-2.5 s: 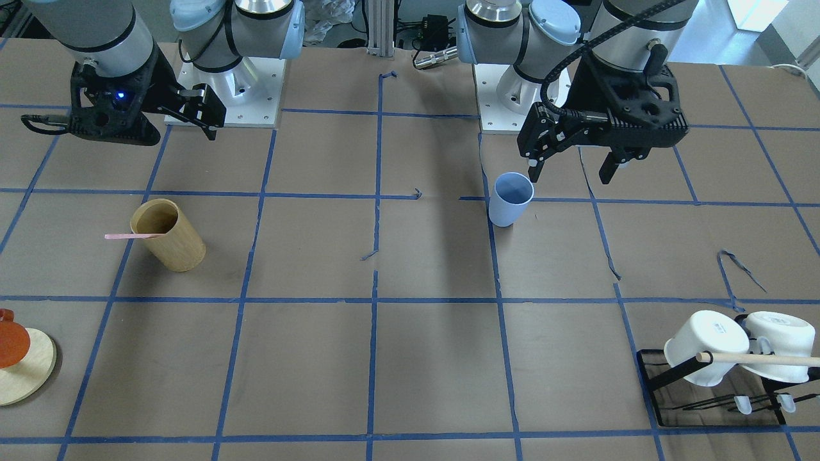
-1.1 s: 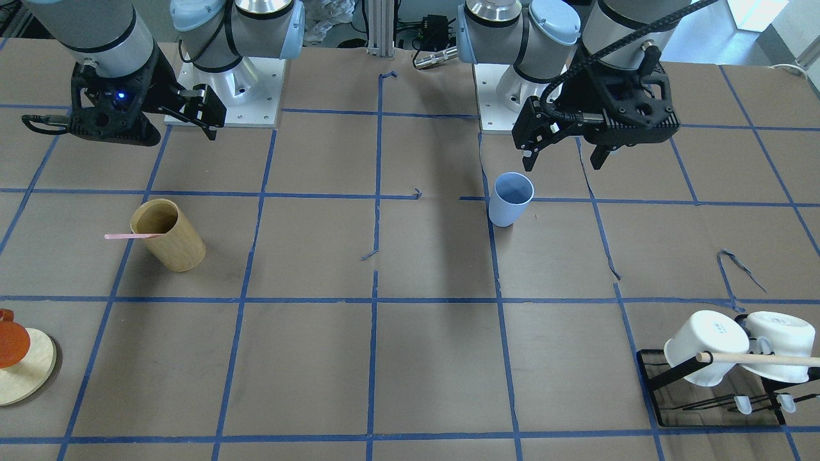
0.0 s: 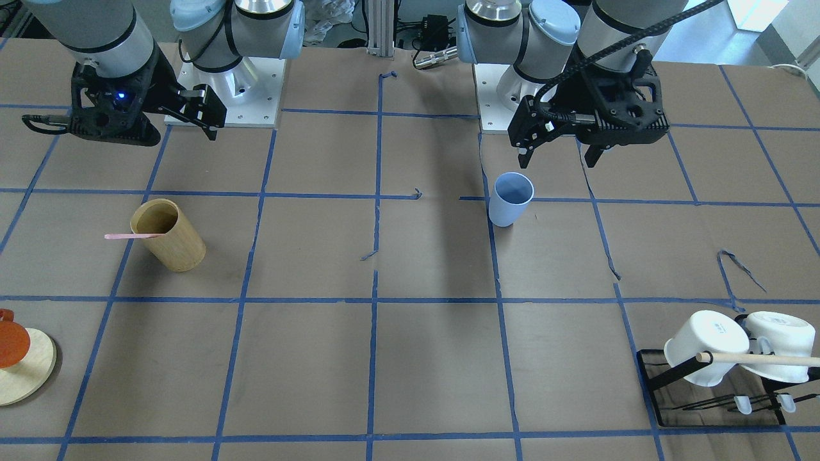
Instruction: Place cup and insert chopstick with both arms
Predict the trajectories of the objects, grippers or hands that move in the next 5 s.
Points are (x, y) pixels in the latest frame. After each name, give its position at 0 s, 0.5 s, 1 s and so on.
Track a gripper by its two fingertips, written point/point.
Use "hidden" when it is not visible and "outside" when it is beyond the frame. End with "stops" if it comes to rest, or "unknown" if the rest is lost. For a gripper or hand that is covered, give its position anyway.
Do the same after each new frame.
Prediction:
light blue cup: (510, 200) (510, 200) (510, 200) (510, 200) (510, 200) (501, 200) (456, 202) (412, 205) (398, 206) (386, 207) (379, 207)
pink chopstick: (146, 236) (146, 236) (146, 236) (146, 236) (146, 236) (146, 236) (146, 236) (146, 236) (139, 219) (132, 202) (127, 186)
robot's left gripper: (584, 163)/(523, 161) (577, 155)/(521, 144) (581, 172)/(532, 162) (564, 190)/(522, 188) (548, 191)/(514, 189) (529, 201)/(527, 201) (497, 200)/(495, 200) (434, 194)/(432, 195) (403, 197)/(401, 197) (397, 197)/(394, 197) (406, 197)/(380, 196)
robot's right gripper: (213, 136)/(151, 130) (212, 137)/(150, 131) (197, 161)/(131, 154) (149, 198)/(84, 185) (153, 239)/(94, 220) (138, 244)/(86, 223) (140, 252)/(103, 236) (128, 253)/(112, 246) (128, 254)/(123, 252) (112, 241)/(106, 239) (73, 203)/(67, 201)

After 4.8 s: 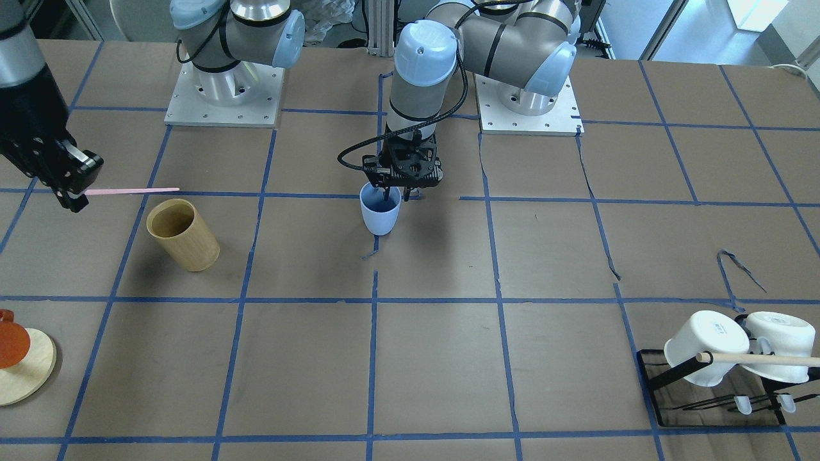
pink chopstick: (128, 191) (125, 178) (221, 190) (287, 190) (337, 185) (379, 184) (376, 188) (372, 203) stops
robot's left gripper: (398, 197)/(389, 197) (437, 192)/(387, 188) (519, 177)/(462, 167) (556, 155)/(496, 144) (583, 157)/(521, 151) (589, 158)/(527, 154) stops
robot's right gripper: (89, 218)/(83, 215) (79, 192)/(73, 190) (177, 206)/(170, 204) (310, 177)/(303, 175) (357, 162)/(351, 160) (371, 167)/(365, 166) (368, 171)/(363, 169) (367, 174)/(358, 171) (386, 172)/(338, 159) (340, 175)/(274, 157) (231, 175)/(158, 157)

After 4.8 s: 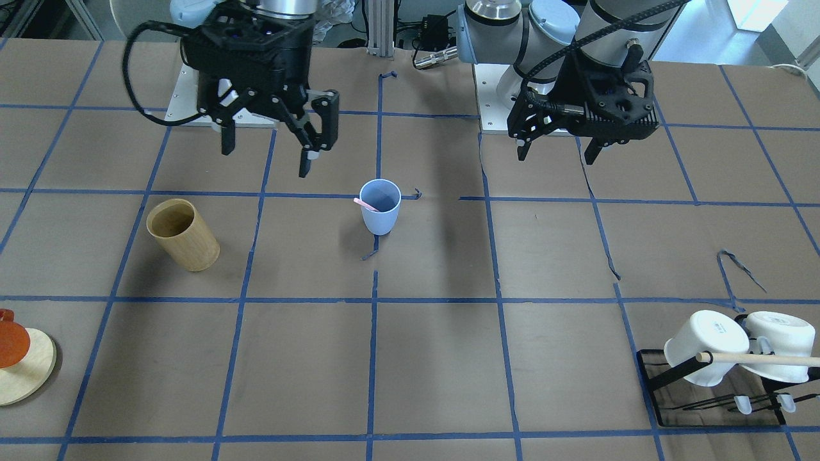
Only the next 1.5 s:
robot's right gripper: (273, 174)/(202, 154) (196, 164)/(126, 151) (187, 150)/(119, 144) (184, 157)/(117, 145)

